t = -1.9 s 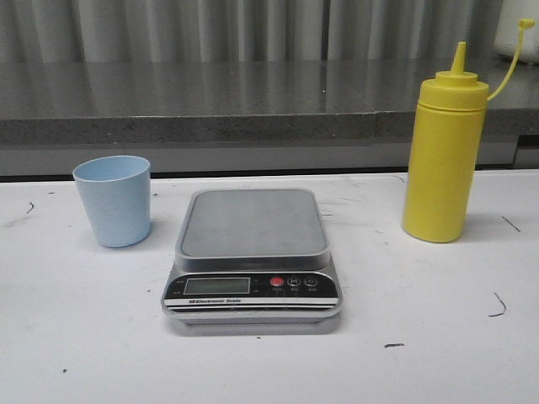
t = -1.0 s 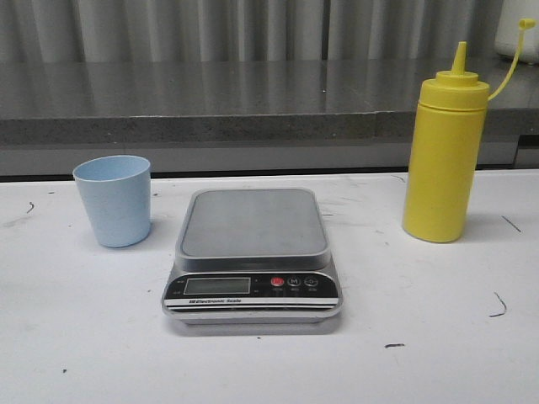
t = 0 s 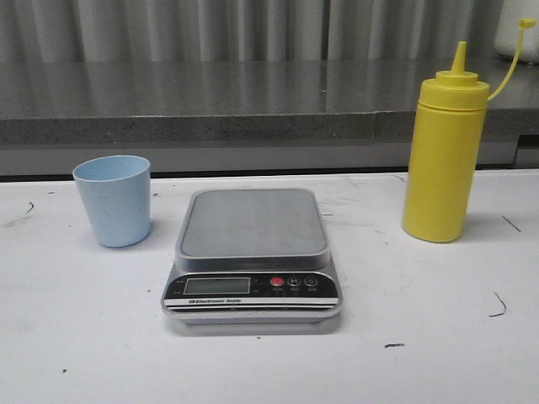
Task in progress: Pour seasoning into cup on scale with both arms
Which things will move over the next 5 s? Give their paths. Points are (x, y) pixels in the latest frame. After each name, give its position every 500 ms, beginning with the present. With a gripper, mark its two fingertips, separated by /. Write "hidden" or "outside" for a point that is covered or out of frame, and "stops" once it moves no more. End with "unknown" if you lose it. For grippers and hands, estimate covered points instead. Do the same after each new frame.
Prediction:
light blue cup: (115, 200) (115, 200) (115, 200) (115, 200) (115, 200) (115, 200) (115, 200) (126, 140) (222, 121) (254, 161) (245, 173)
robot's left gripper: outside outside outside outside/(1, 91) (34, 146)/(87, 147) (62, 182)/(109, 185) (86, 188)/(98, 189) (96, 141)/(98, 141) (205, 83)/(207, 83) (232, 142)/(234, 142) (217, 146)/(244, 150)

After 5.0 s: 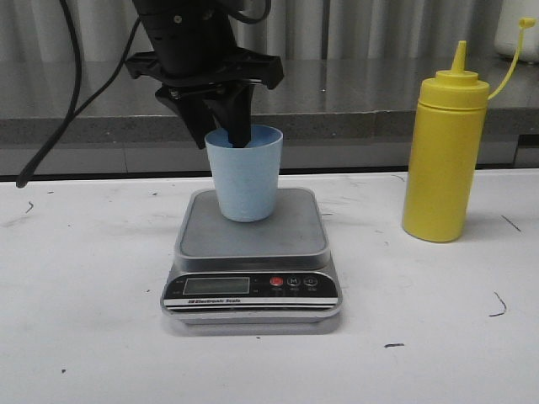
yellow squeeze bottle: (445, 153) (445, 153) (445, 153) (445, 153) (445, 153) (445, 153) (445, 153) (445, 153) (445, 153) (447, 146) (462, 106)
robot's left gripper: (217, 146)/(243, 150) (178, 30)/(220, 30) outside outside stops
robot's right gripper: outside outside outside outside outside outside (530, 85)/outside (450, 164)/(516, 159) (410, 177)/(468, 176) (392, 168)/(446, 167) (399, 165)/(441, 160)

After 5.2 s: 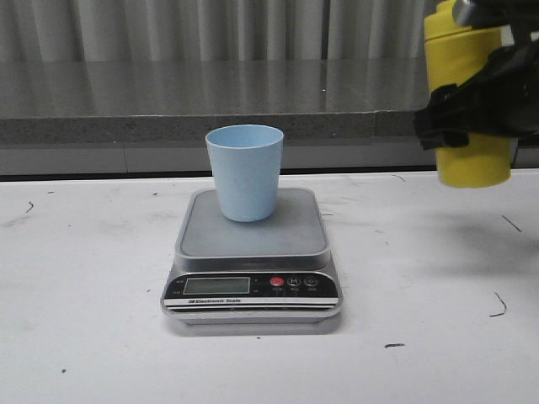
yellow squeeze bottle: (467, 91) (467, 20) (406, 76) (420, 46) (410, 10) (393, 2) (389, 7) (447, 31) (487, 62) (492, 95) (464, 122)
robot's right gripper: (416, 126)/(460, 115) (418, 50)/(454, 20) (399, 113)/(407, 68) (429, 70)/(419, 21) (415, 19)/outside (394, 9)/outside (391, 34)/outside (422, 71)/(446, 24) (475, 92)/(518, 64) (451, 139)/(495, 123) (406, 169)/(445, 158)

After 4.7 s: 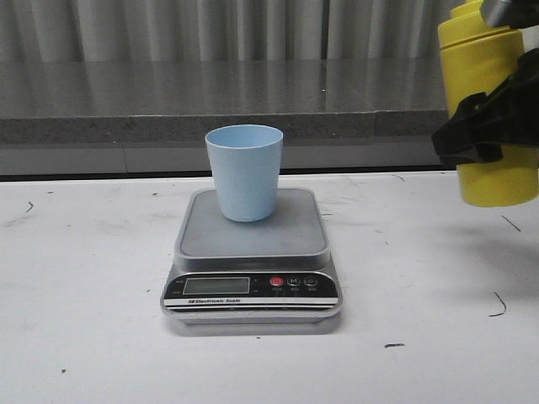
yellow squeeze bottle: (489, 103) (448, 134) (441, 140) (443, 148) (447, 154) (451, 156) stops
robot's right gripper: (432, 140)/(474, 127) (397, 165)/(436, 156) (389, 166)/(427, 157) (395, 173)/(433, 165) (393, 183)/(437, 174) (404, 184)/(455, 175) (482, 206)/outside outside outside stops

